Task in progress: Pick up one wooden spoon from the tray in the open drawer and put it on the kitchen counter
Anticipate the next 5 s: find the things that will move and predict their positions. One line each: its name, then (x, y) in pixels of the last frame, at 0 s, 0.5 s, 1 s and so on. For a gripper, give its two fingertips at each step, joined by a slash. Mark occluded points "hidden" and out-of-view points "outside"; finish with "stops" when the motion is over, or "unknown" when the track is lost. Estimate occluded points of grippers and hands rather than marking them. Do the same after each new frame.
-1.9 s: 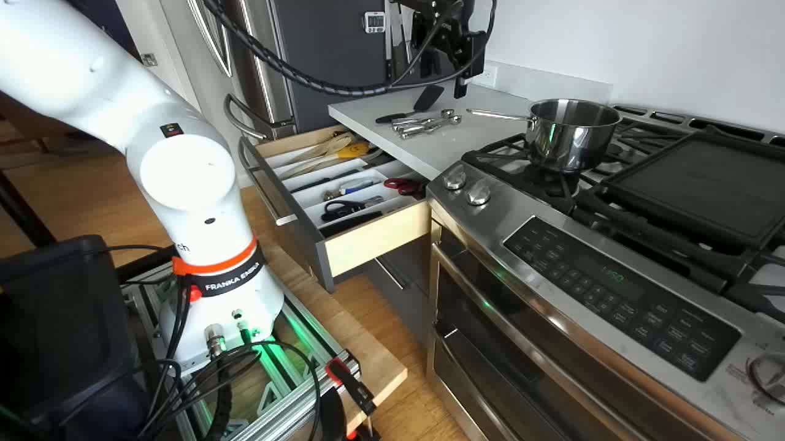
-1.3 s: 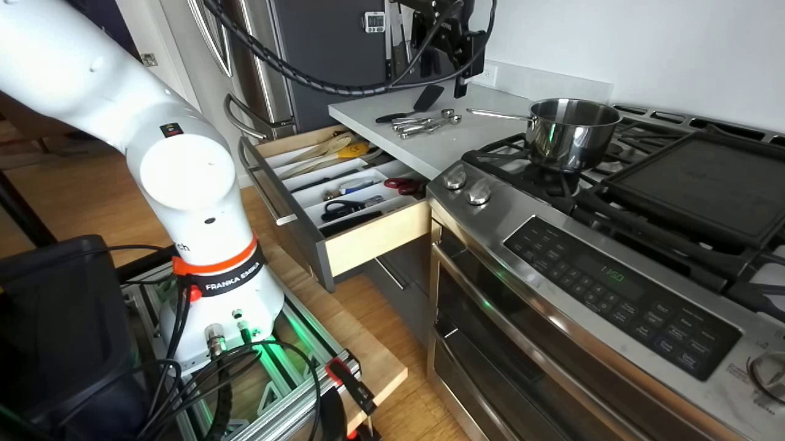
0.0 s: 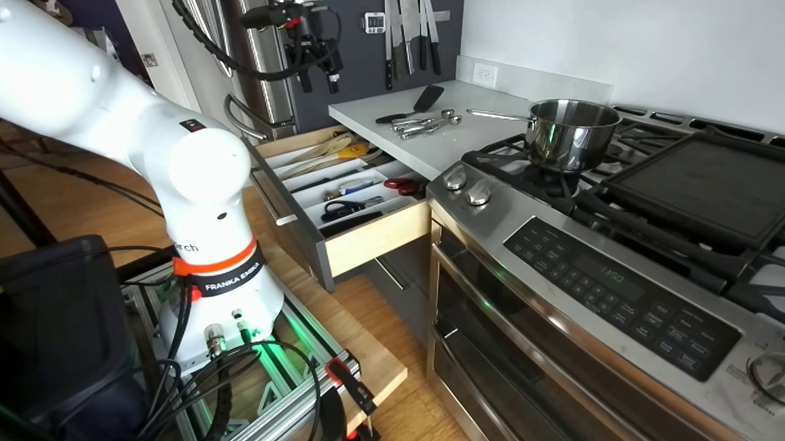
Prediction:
gripper: (336, 93)/(311, 93) (301, 105)/(279, 104) (304, 105)/(282, 103) (306, 125)/(286, 115) (315, 143)/(299, 129) (317, 144)/(302, 130) (317, 148)/(305, 132) (321, 151)/(312, 137) (322, 152)/(313, 138) (323, 155)/(314, 141) (320, 157)/(312, 147)

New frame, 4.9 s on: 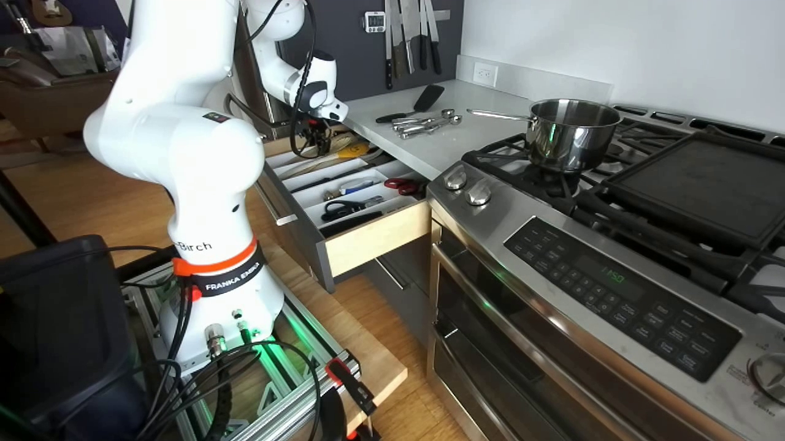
slotted wooden spoon: (316, 148) (315, 147) (314, 146) (312, 144) (307, 136) (305, 133) (310, 148) stops
gripper: (321, 157)/(312, 145) (320, 157)/(313, 148) (316, 149)/(313, 145) (316, 148)/(313, 145) (312, 141)/(310, 137) (300, 128)/(298, 124) (299, 124)/(296, 120) (313, 147)/(302, 138) (315, 156)/(303, 150) (312, 151)/(306, 148) (314, 151)/(310, 149)

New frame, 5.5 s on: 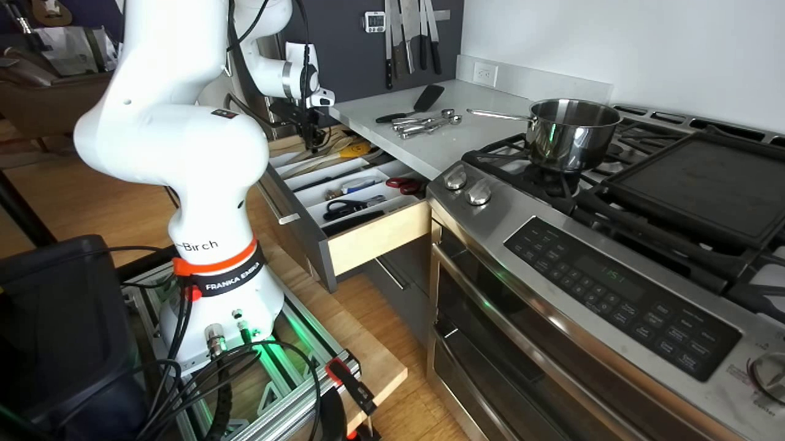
slotted wooden spoon: (310, 148) (311, 149) (312, 149) (313, 148) (311, 144) (309, 139) (305, 127) (308, 96) (311, 64) (339, 40) (372, 34)
gripper: (316, 152)/(310, 149) (318, 158)/(312, 154) (321, 158)/(314, 155) (320, 154)/(314, 151) (317, 154)/(316, 153) (313, 141)/(311, 139) (308, 130)/(306, 129) (281, 110)/(279, 108) (294, 72)/(292, 70) (345, 43)/(344, 40) (365, 42)/(363, 39)

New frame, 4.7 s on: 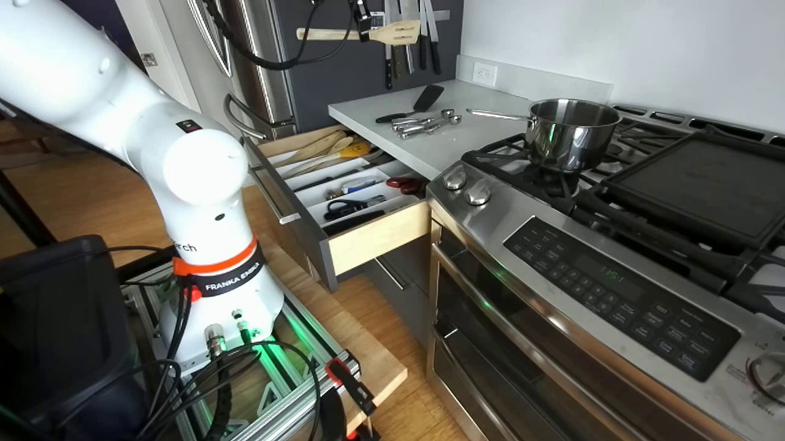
slotted wooden spoon: (365, 33) (378, 35) (415, 62) (453, 90) (464, 110) (470, 114) (474, 119) (476, 129) (479, 142) stops
gripper: (366, 41)/(365, 39) (377, 43)/(375, 40) (444, 73)/(443, 71) (468, 97)/(466, 97) (463, 117)/(461, 118) (472, 117)/(470, 118) (481, 121)/(480, 123) (481, 129)/(479, 132) (486, 134)/(482, 139) (479, 130)/(470, 139) (468, 105)/(454, 111)

